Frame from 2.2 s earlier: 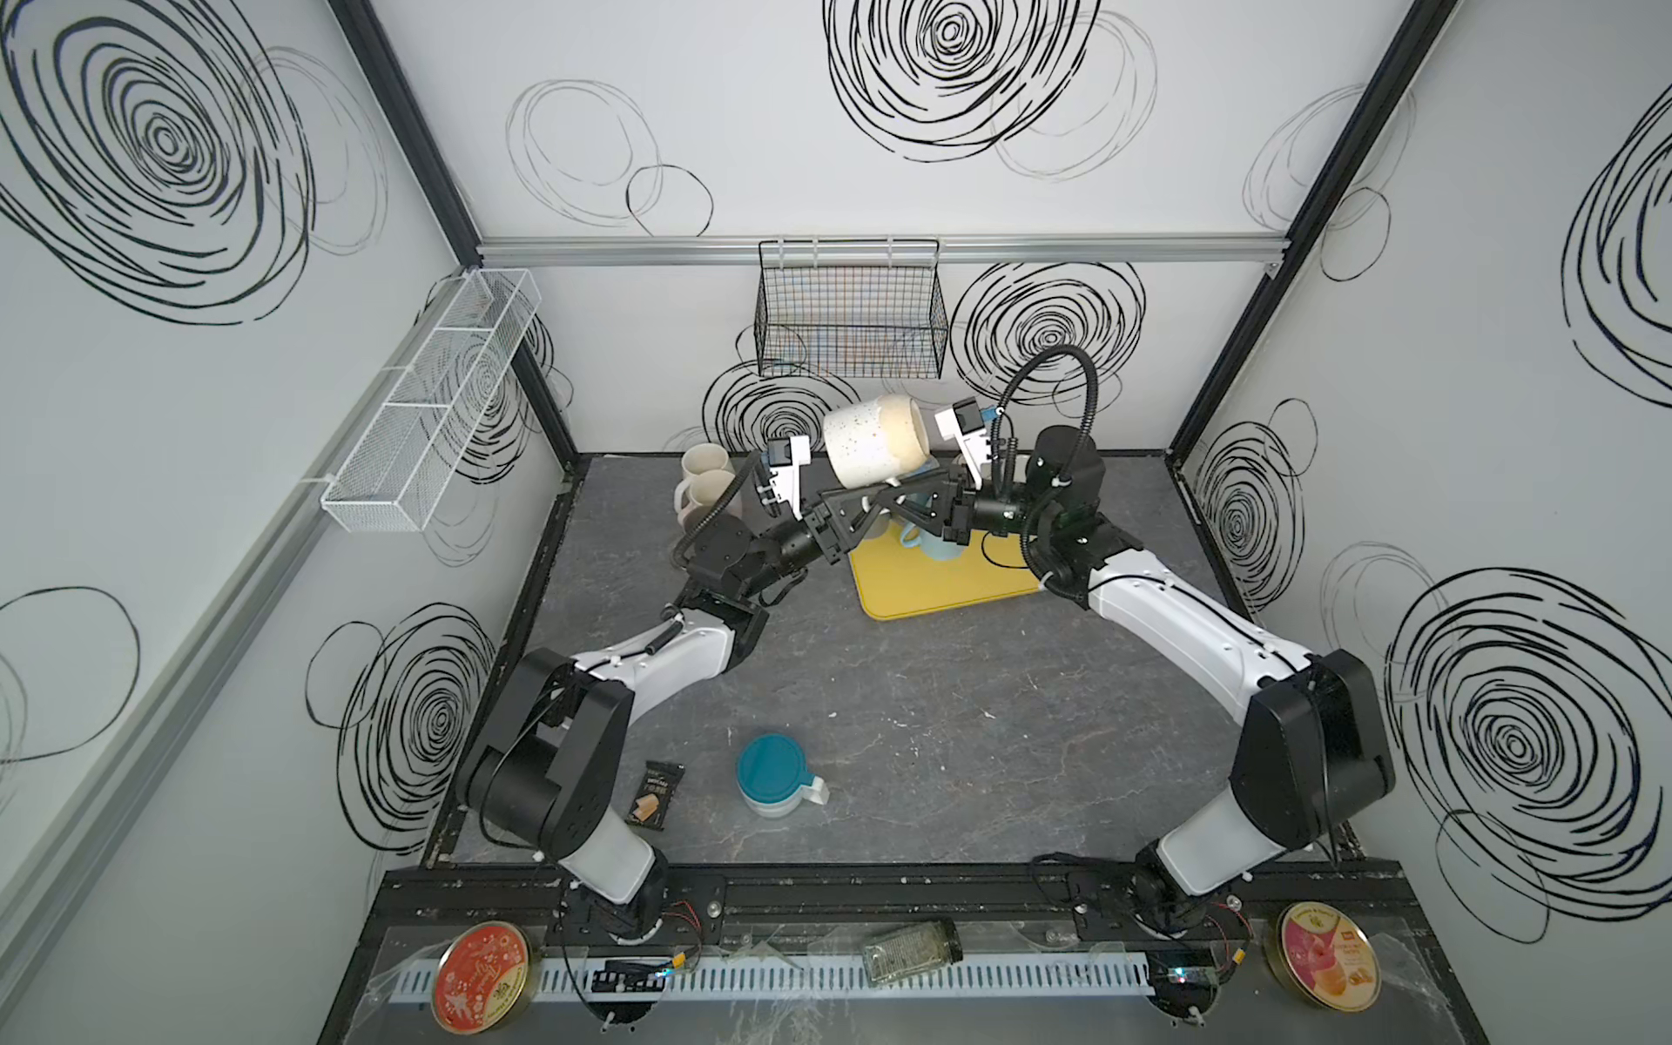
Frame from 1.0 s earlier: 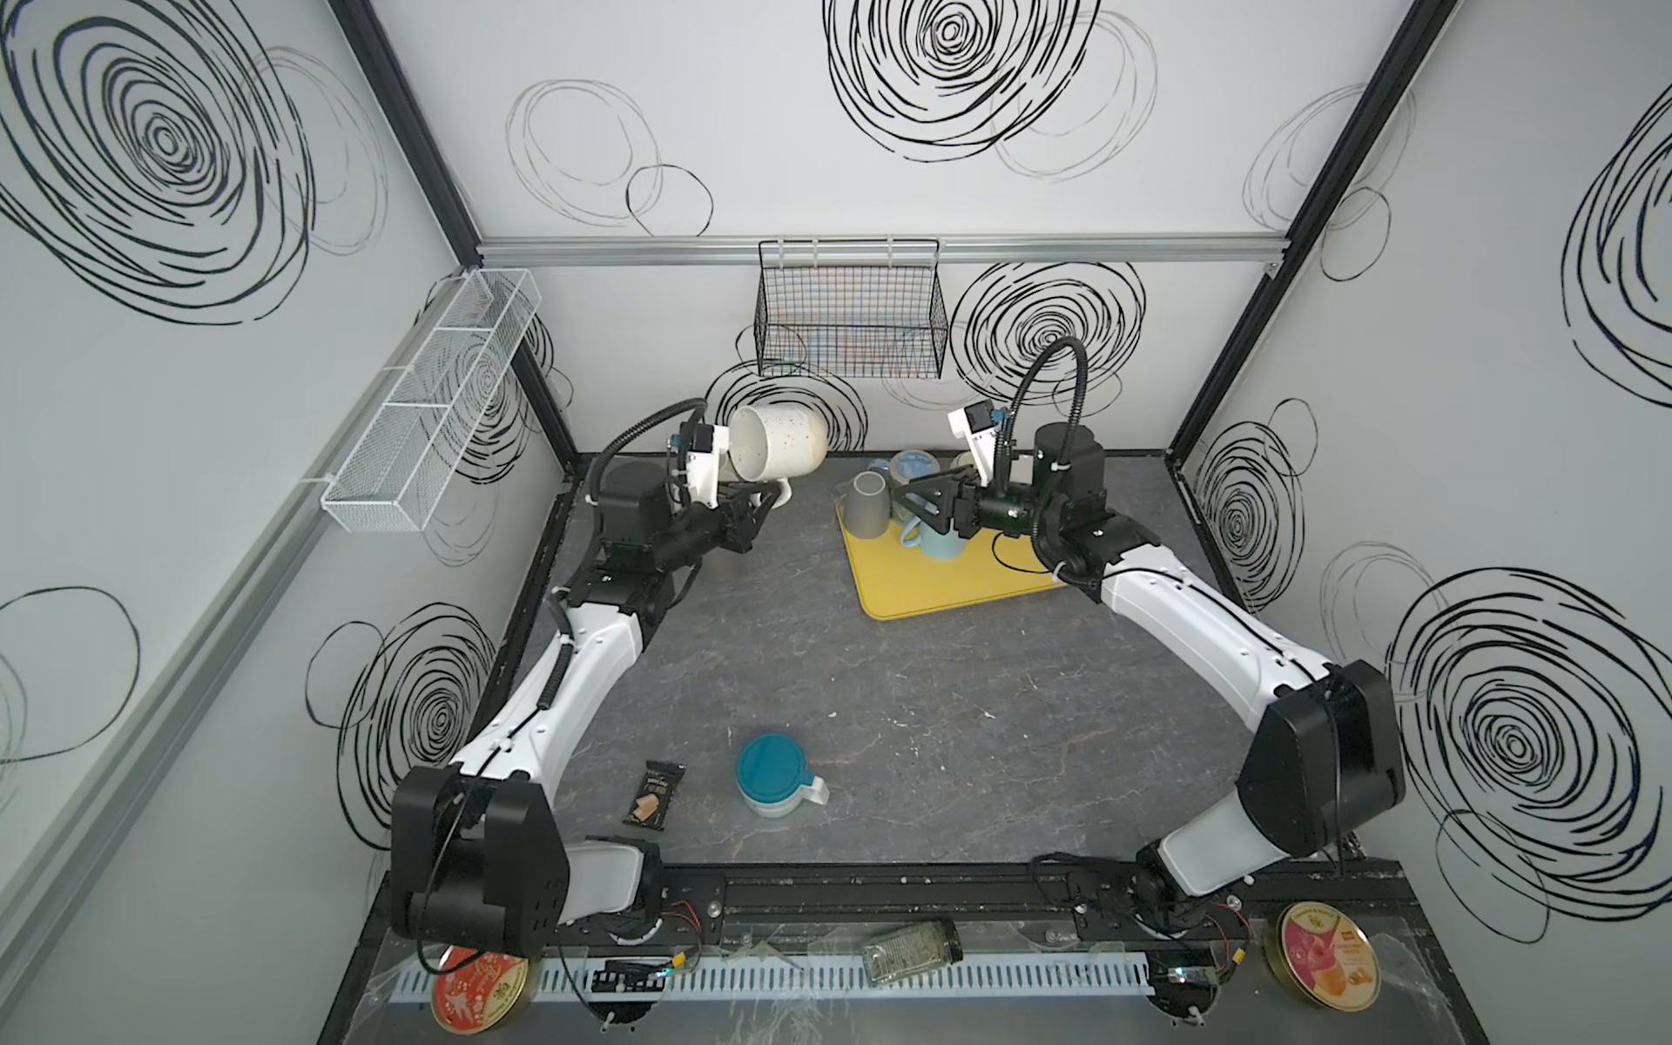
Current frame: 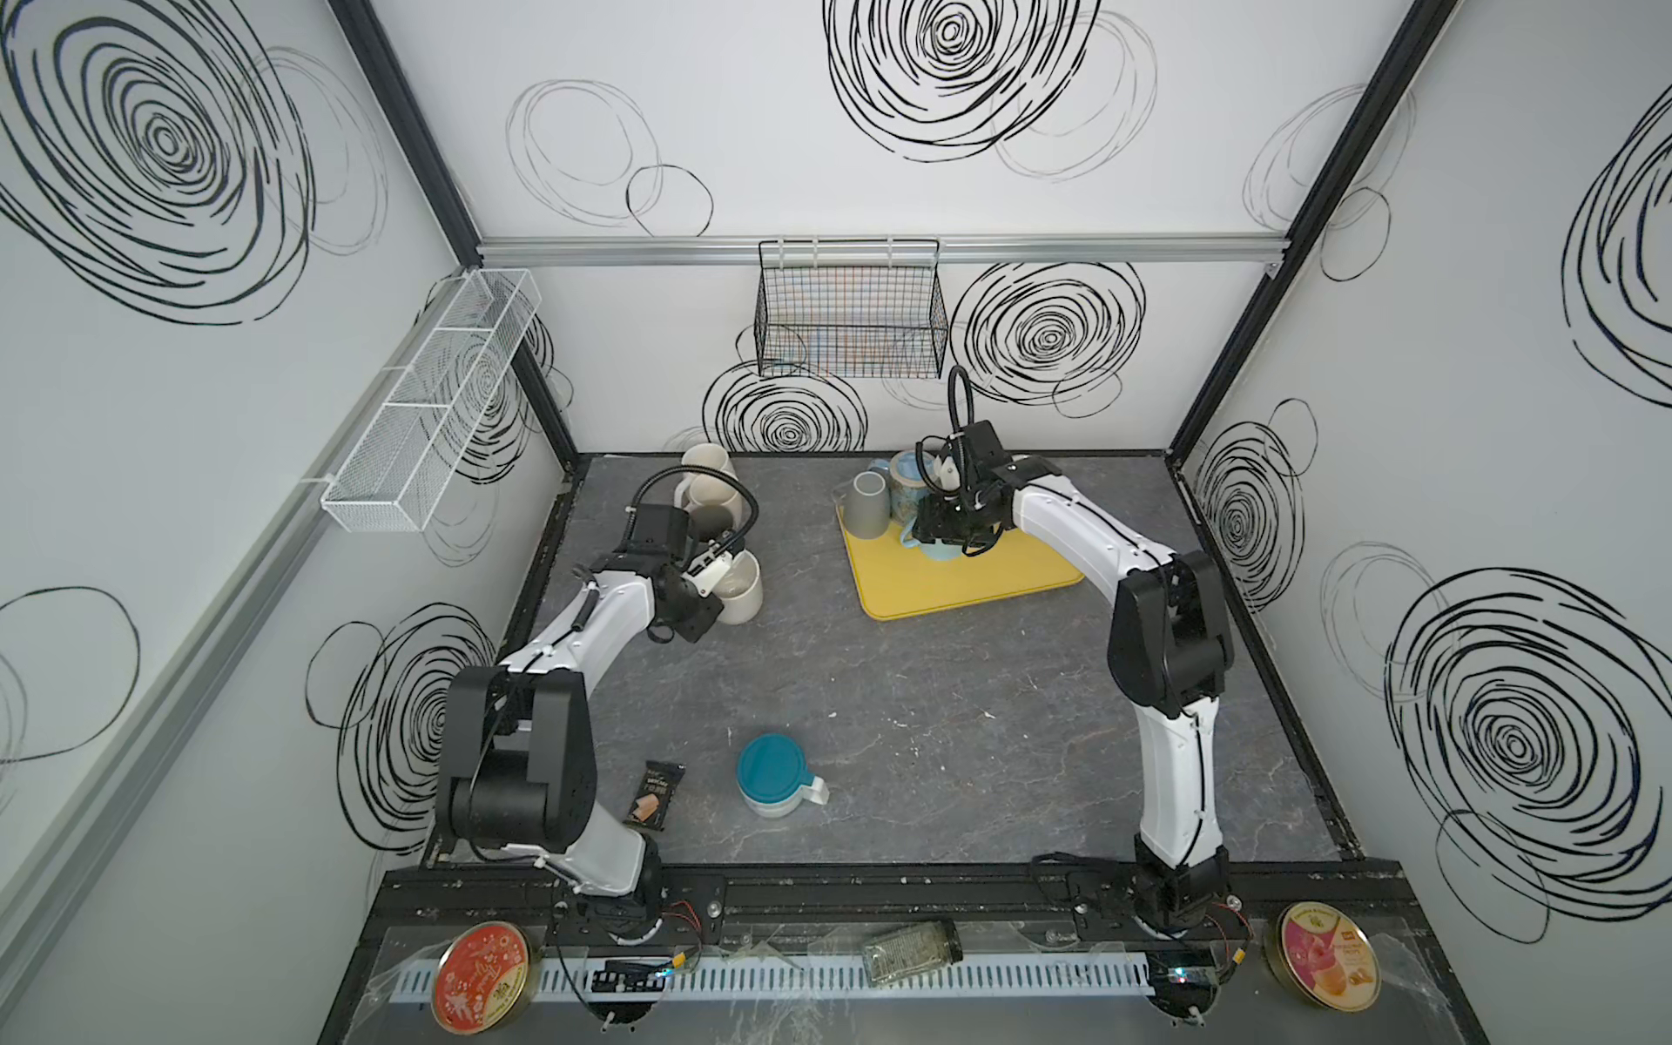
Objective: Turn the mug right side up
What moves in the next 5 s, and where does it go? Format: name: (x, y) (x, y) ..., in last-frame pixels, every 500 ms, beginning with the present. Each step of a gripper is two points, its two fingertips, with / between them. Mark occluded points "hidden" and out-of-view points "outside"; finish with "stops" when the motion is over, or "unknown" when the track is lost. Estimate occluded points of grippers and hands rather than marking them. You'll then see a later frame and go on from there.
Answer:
light blue mug: (935, 530) (935, 530) (935, 530) (935, 530) (946, 530) (959, 528) (968, 526) (972, 525) hidden hidden hidden
robot's left gripper: (700, 606)/(708, 614) (690, 608)/(698, 614) (679, 591)/(699, 605) (673, 576)/(699, 594) (684, 559)/(715, 581) (717, 544)/(749, 571) (799, 540)/(833, 570) (940, 533)/(977, 557) (956, 534)/(995, 543) (950, 537)/(985, 540) (961, 546)/(968, 547)
robot's right gripper: (913, 534)/(944, 536) (907, 519)/(927, 518) (898, 526)/(917, 522) (886, 517)/(904, 512) (907, 530)/(922, 525) (961, 548)/(978, 545) (990, 538)/(1022, 539) (1017, 570)/(1045, 580) (1027, 584)/(1053, 597) (1019, 585)/(1044, 598) (1012, 589)/(1036, 602)

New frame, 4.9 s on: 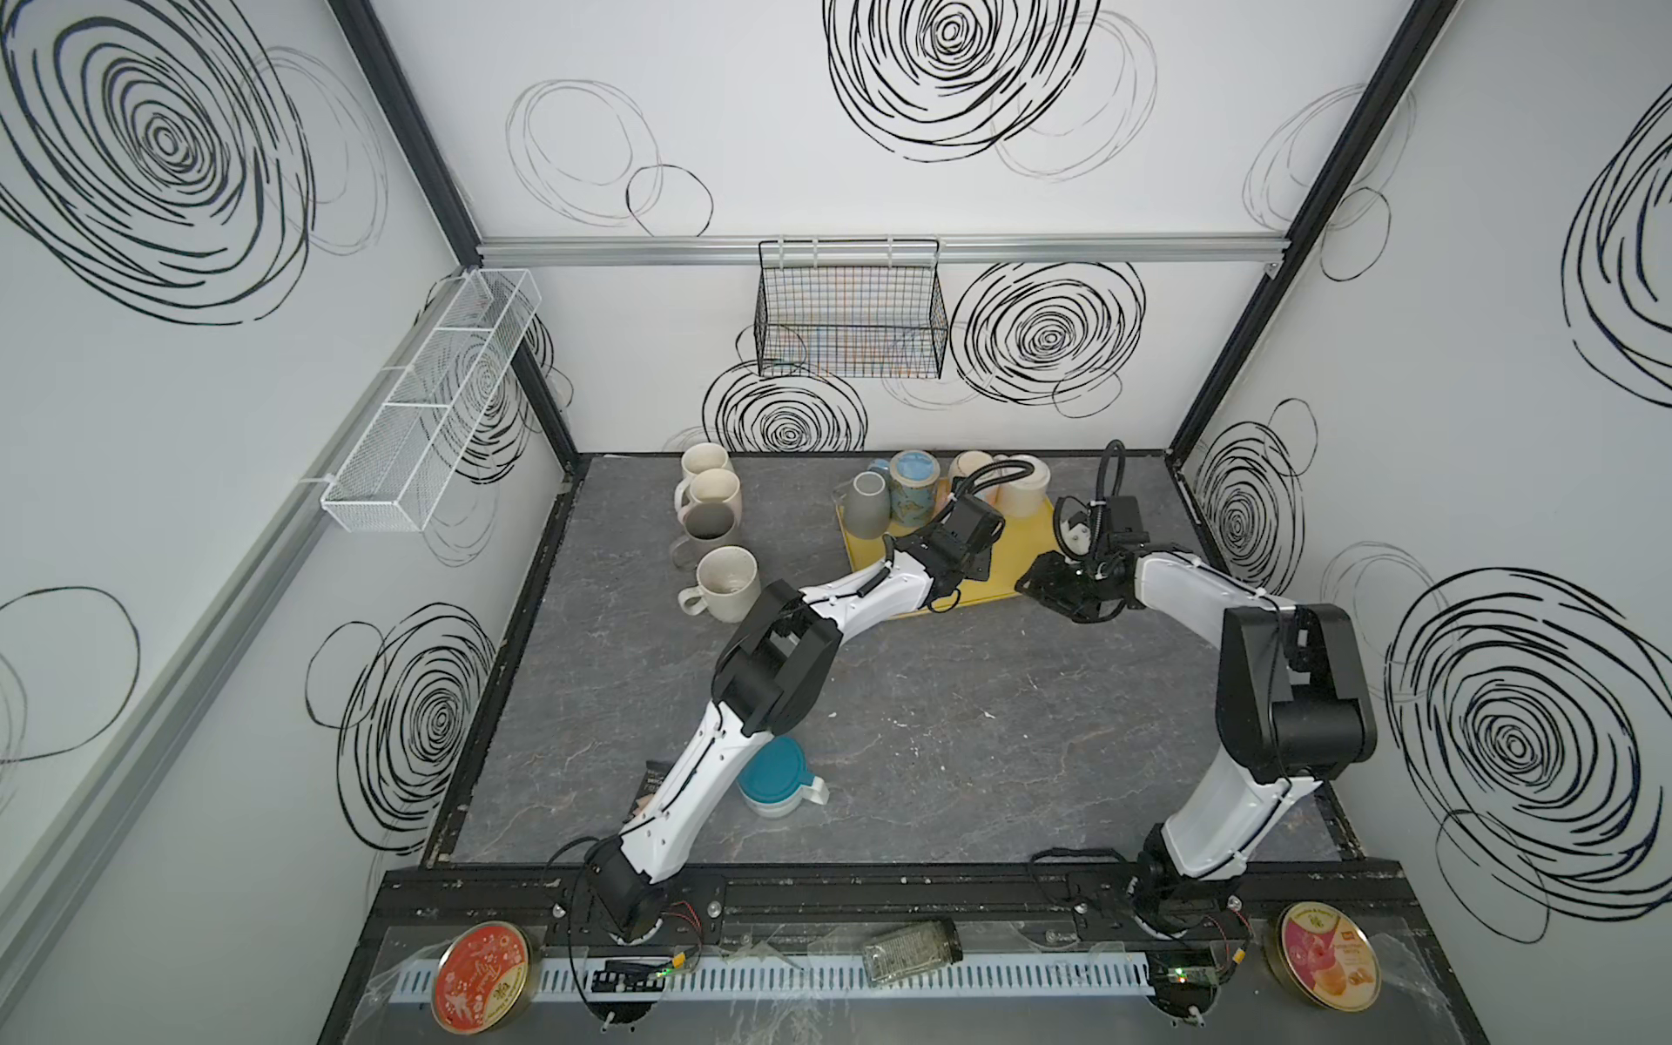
light blue mug: hidden hidden (922, 554) (911, 550) (916, 544) (924, 540) (938, 524) (957, 490) (960, 444) (940, 444) (895, 439)
robot's left gripper: (964, 544)/(970, 545) (931, 570)/(938, 571) (915, 574)/(923, 575) (866, 568)/(897, 570) (885, 557)/(908, 559) (902, 562)/(909, 564) (920, 552)/(927, 554) (943, 519)/(950, 520) (953, 481)/(960, 481) (942, 483)/(947, 482) (890, 478)/(904, 477)
robot's right gripper: (1014, 588)/(1039, 601) (995, 591)/(1019, 603) (972, 594)/(996, 606) (958, 593)/(982, 603) (957, 594)/(981, 605) (955, 587)/(978, 597) (965, 562)/(985, 574) (977, 533)/(988, 547) (970, 504)/(974, 518) (948, 489)/(948, 492) (915, 485)/(915, 486)

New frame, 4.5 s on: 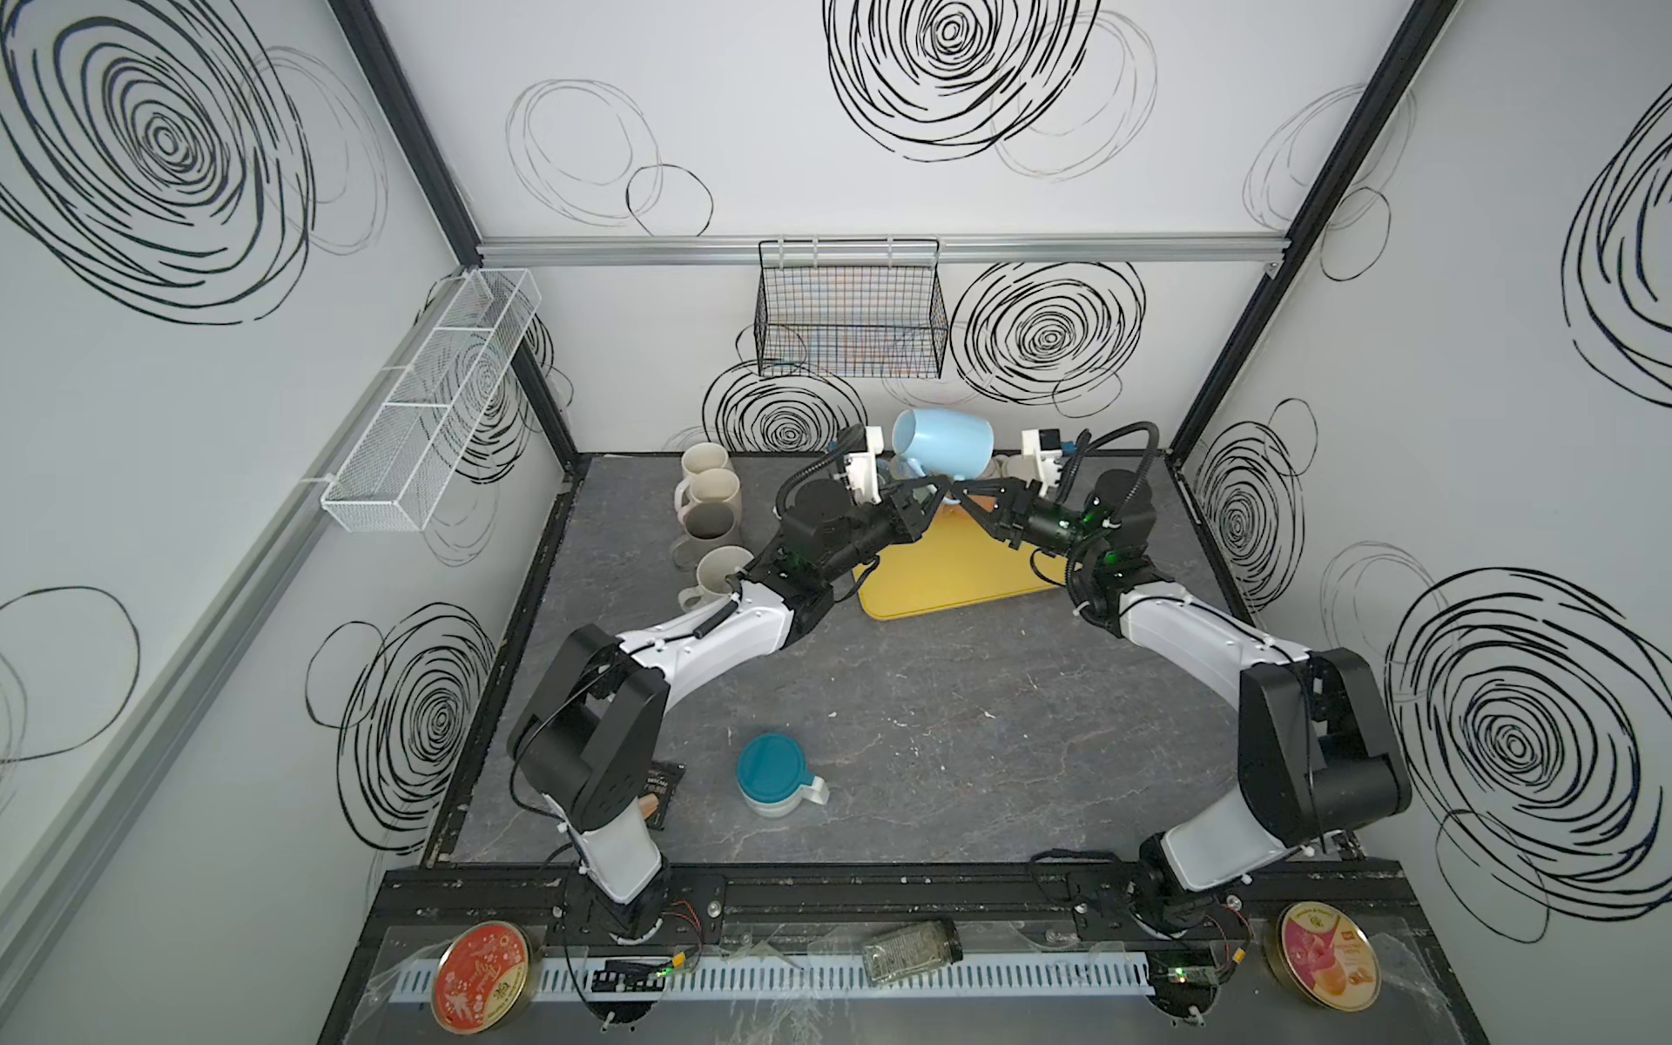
light blue mug: (943, 444) (898, 440) (855, 443) (821, 475) (796, 489) (785, 489) (775, 487) stops
robot's left gripper: (944, 482)/(949, 481) (895, 479)/(909, 477) (806, 490)/(825, 487) (733, 515)/(754, 508) (702, 532)/(723, 523) (694, 540)/(715, 530) (695, 545)/(716, 535) (685, 544)/(707, 533) (692, 540)/(714, 530) (794, 532)/(820, 528) (904, 534)/(932, 537)
robot's right gripper: (950, 489)/(951, 492) (917, 486)/(918, 488) (879, 476)/(884, 476) (847, 493)/(853, 490) (822, 504)/(828, 500) (808, 502)/(813, 498) (801, 500)/(808, 494) (781, 498)/(795, 483) (793, 482)/(812, 464) (914, 438)/(944, 429) (1015, 421)/(1047, 423)

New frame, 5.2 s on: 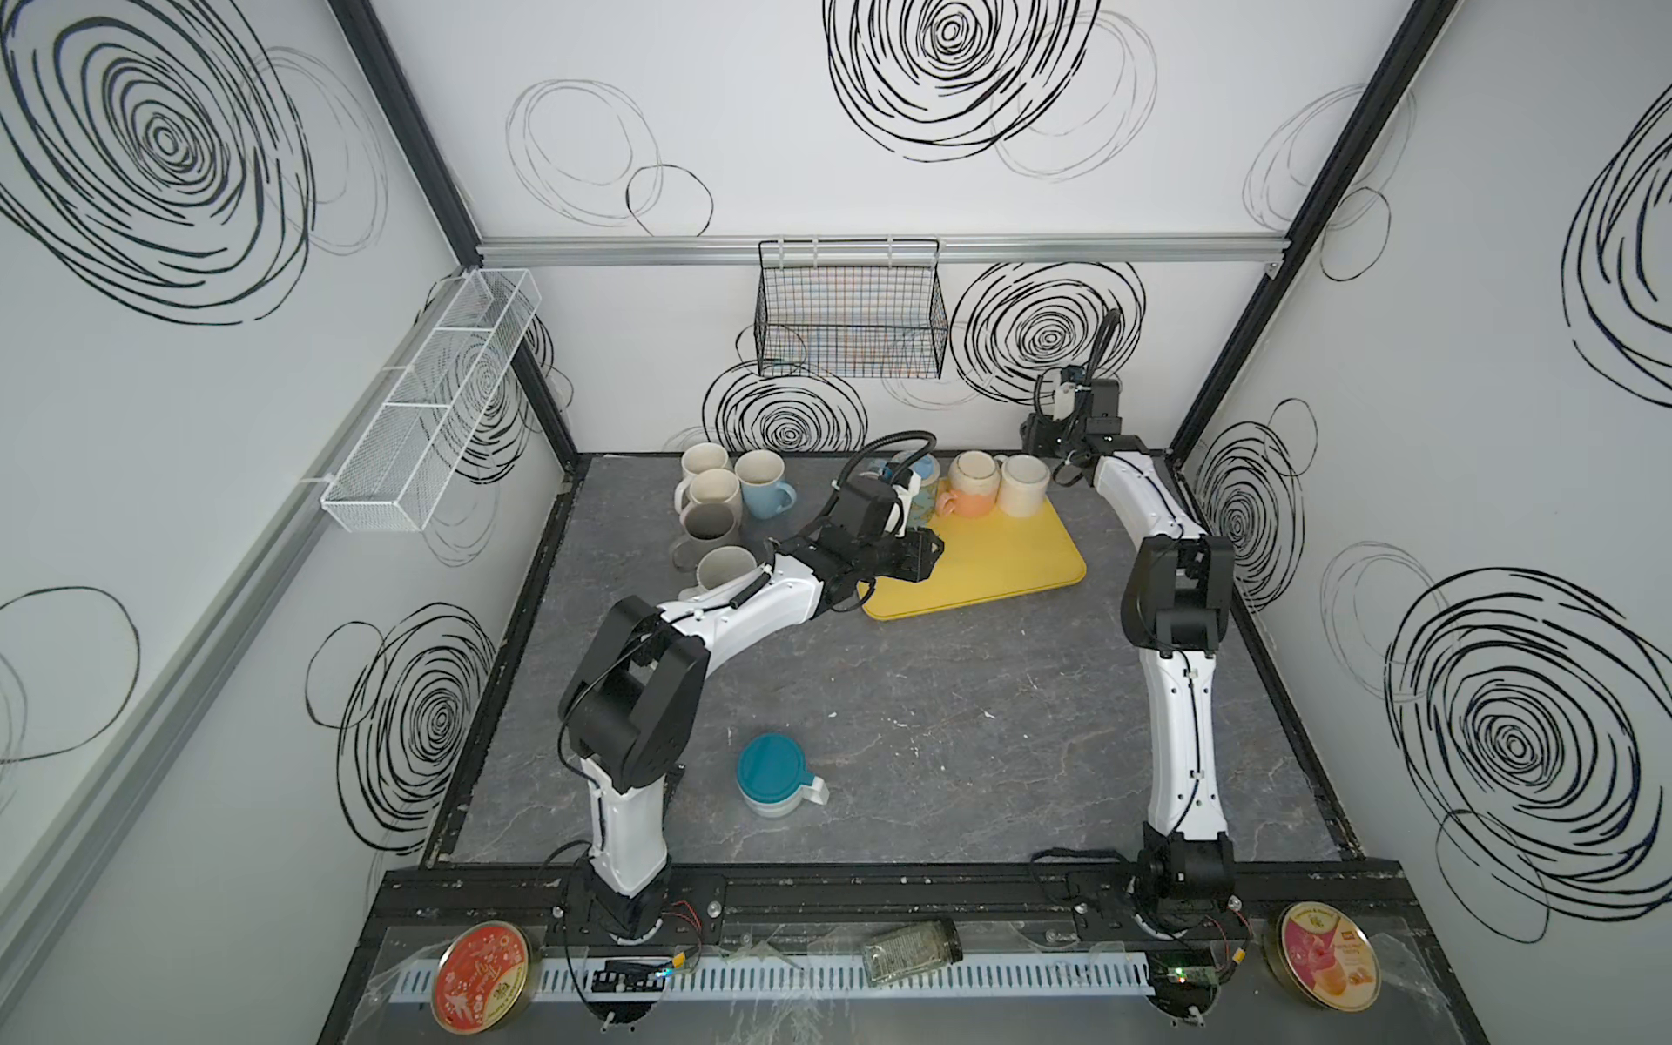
white mug with red interior: (1024, 483) (1021, 486) (1013, 524) (1003, 554) (997, 555) (968, 547) (937, 536) (935, 536) (930, 544) (923, 555) (921, 556)
robot's left gripper: (915, 542)/(942, 546) (910, 543)/(938, 548) (901, 563)/(929, 568) (923, 574)/(953, 582) (950, 590)/(982, 599) (921, 586)/(953, 594) (893, 569)/(926, 572) (894, 555)/(927, 556) (897, 557)/(929, 555) (890, 558)/(921, 554) (866, 554)/(899, 549)
robot's right gripper: (1022, 427)/(1052, 431) (1013, 450)/(1035, 454) (1011, 493)/(1028, 497) (1005, 518)/(1027, 528) (1036, 541)/(1054, 551) (980, 567)/(993, 572) (956, 522)/(968, 525) (959, 487)/(967, 489) (943, 520)/(951, 521) (944, 544)/(958, 548) (960, 554)/(981, 546)

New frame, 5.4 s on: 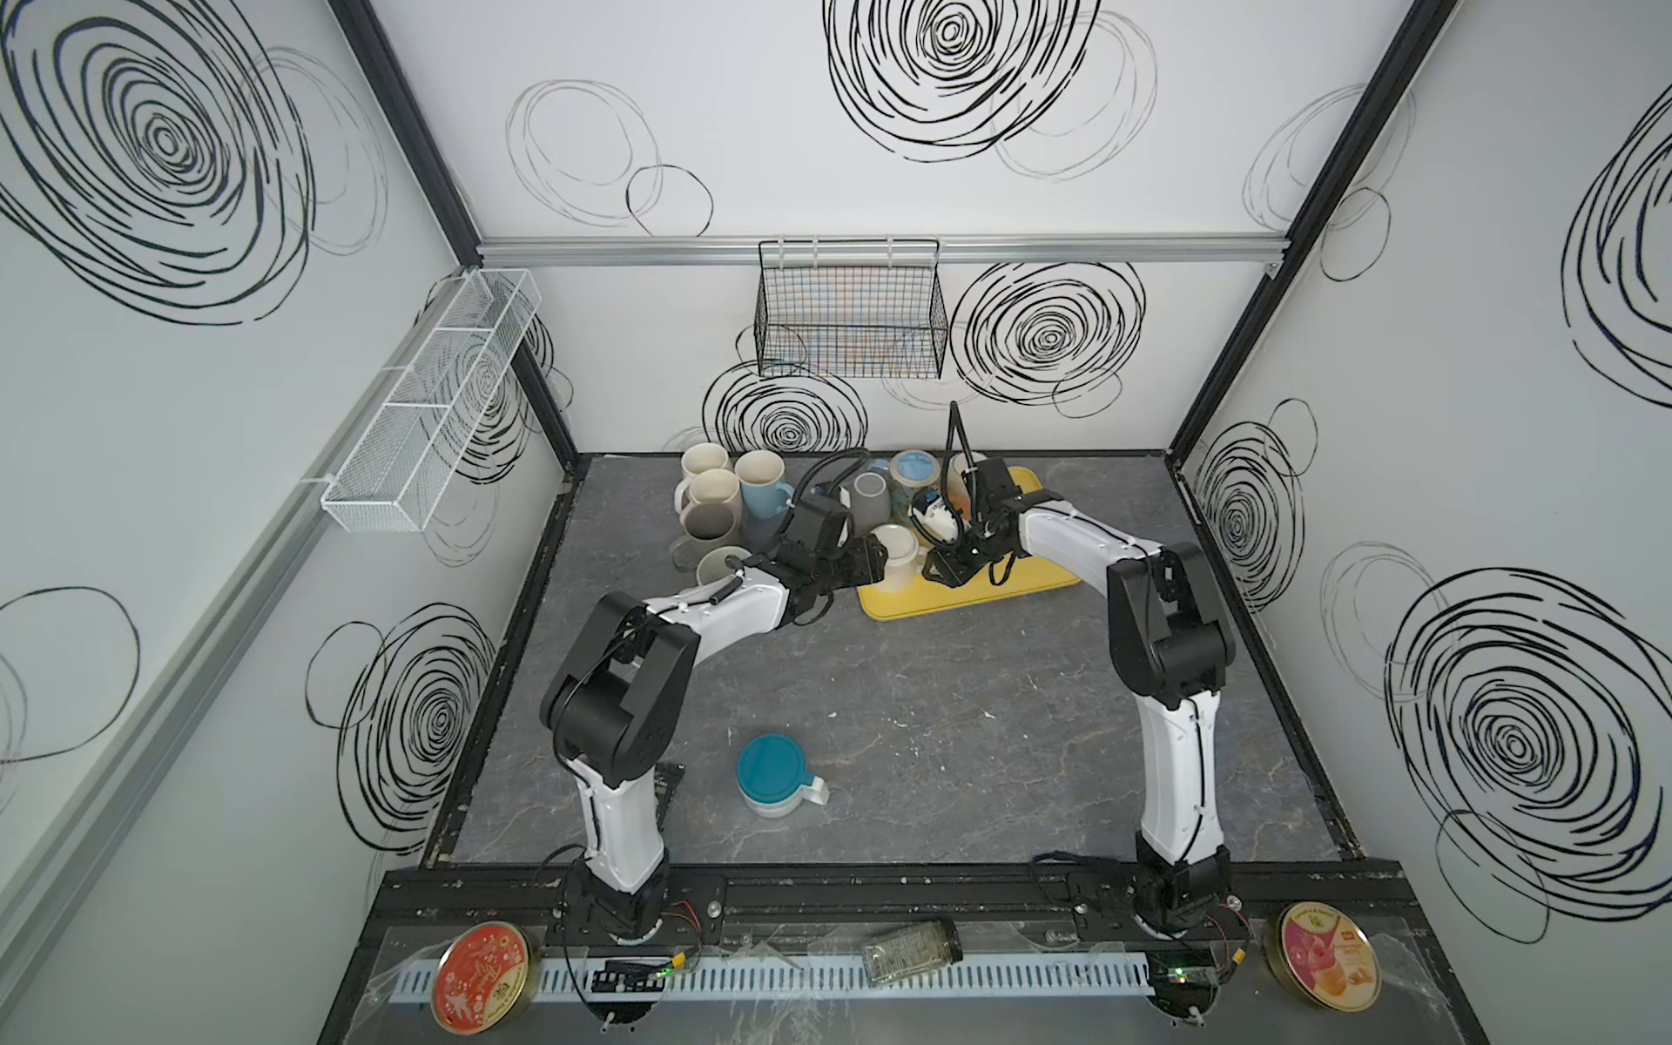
white mug with red interior: (896, 554) (888, 554) (884, 547) (883, 544) (879, 541) (875, 541) (885, 543) (886, 543) (888, 539) (895, 506) (878, 431)
robot's left gripper: (853, 558)/(886, 553) (838, 555)/(871, 549) (828, 556)/(863, 551) (828, 562)/(865, 556) (816, 563)/(853, 556) (818, 564)/(854, 561) (856, 569)/(890, 572) (857, 564)/(878, 568) (872, 573)/(880, 575) (879, 534)/(888, 535) (866, 469)/(873, 468)
robot's right gripper: (926, 576)/(940, 564) (918, 580)/(934, 565) (887, 590)/(899, 578) (887, 575)/(905, 565) (868, 561)/(899, 560) (865, 562)/(896, 565) (914, 566)/(944, 573) (917, 573)/(944, 580) (929, 580)/(955, 588) (948, 534)/(966, 542) (935, 477)/(944, 480)

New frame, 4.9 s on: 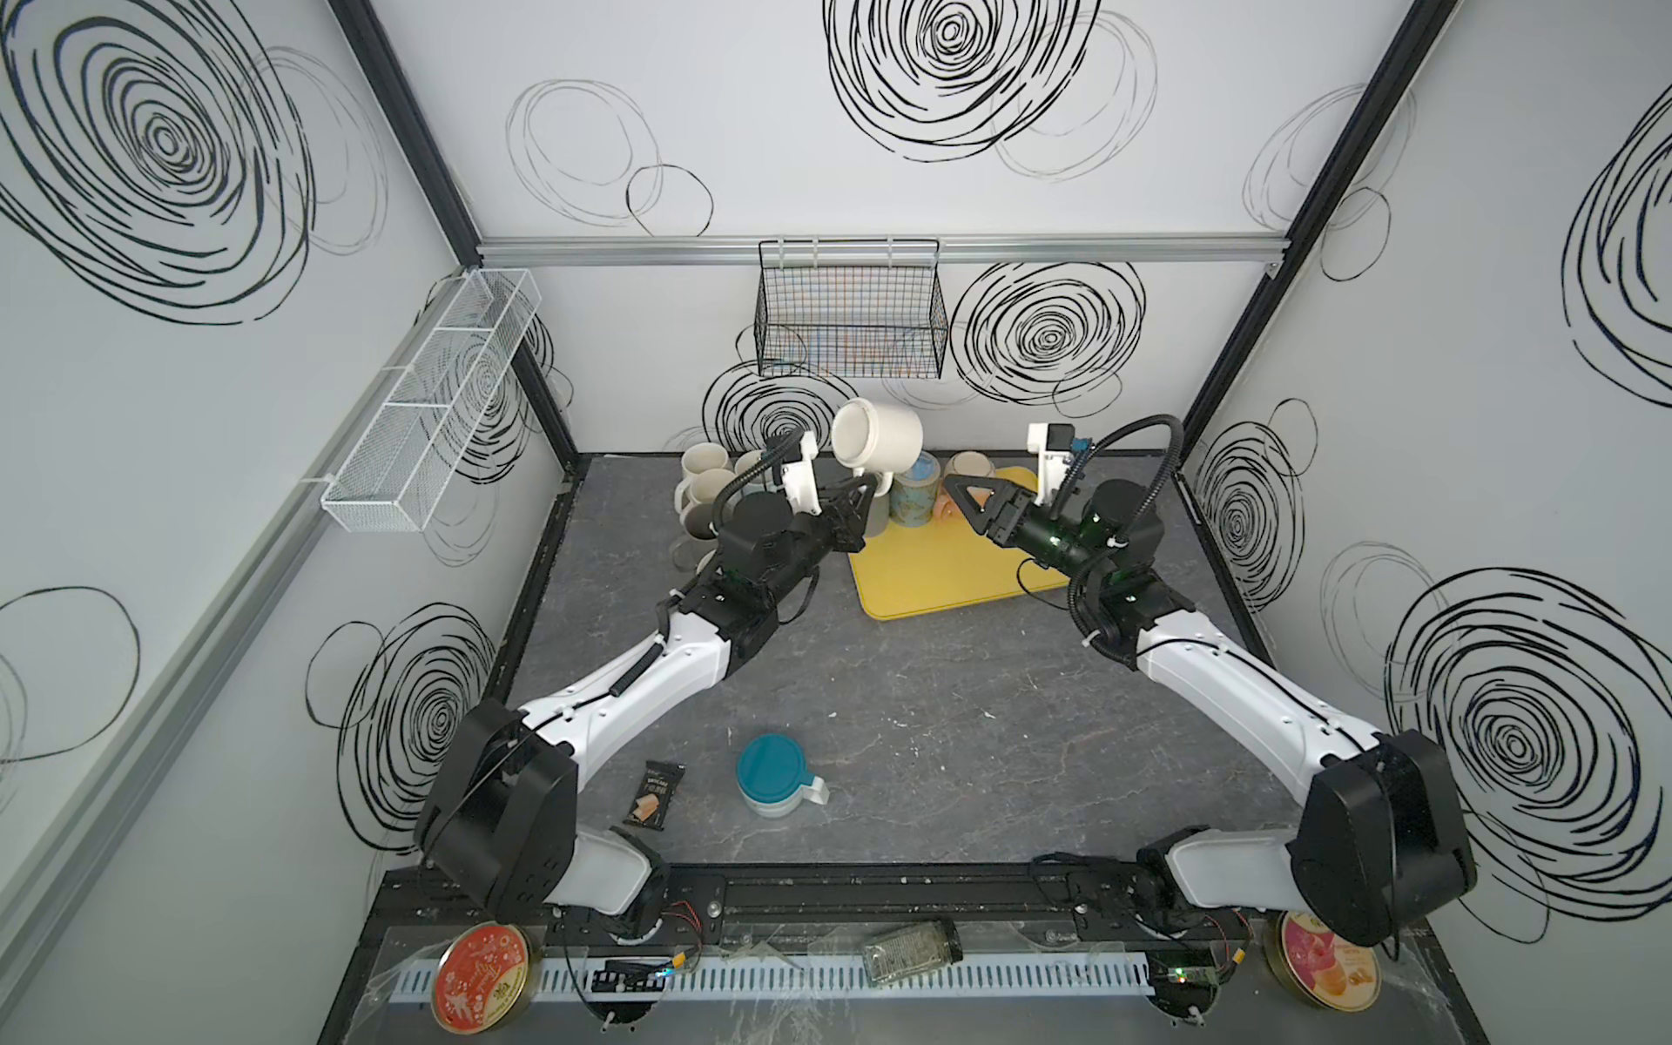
white mug with red interior: (878, 439) (880, 400) (875, 389) (858, 397) (840, 424) (830, 491) (807, 521) (800, 531) (780, 530) stops
robot's left gripper: (866, 479)/(873, 479) (871, 446)/(876, 446) (873, 441)/(878, 442) (868, 443)/(873, 443) (788, 475)/(804, 475) (704, 503)/(722, 495) (699, 523)/(717, 513) (697, 530)/(715, 521) (689, 535)/(708, 527) (684, 551)/(704, 542) (702, 549)/(722, 541)
robot's right gripper: (943, 481)/(954, 484) (910, 462)/(913, 464) (893, 431)/(892, 432) (876, 435)/(875, 435) (866, 455)/(870, 453) (858, 506)/(863, 501) (831, 532)/(835, 526) (826, 546)/(830, 540) (802, 536)/(810, 522) (793, 522)/(807, 500) (795, 495)/(820, 466)

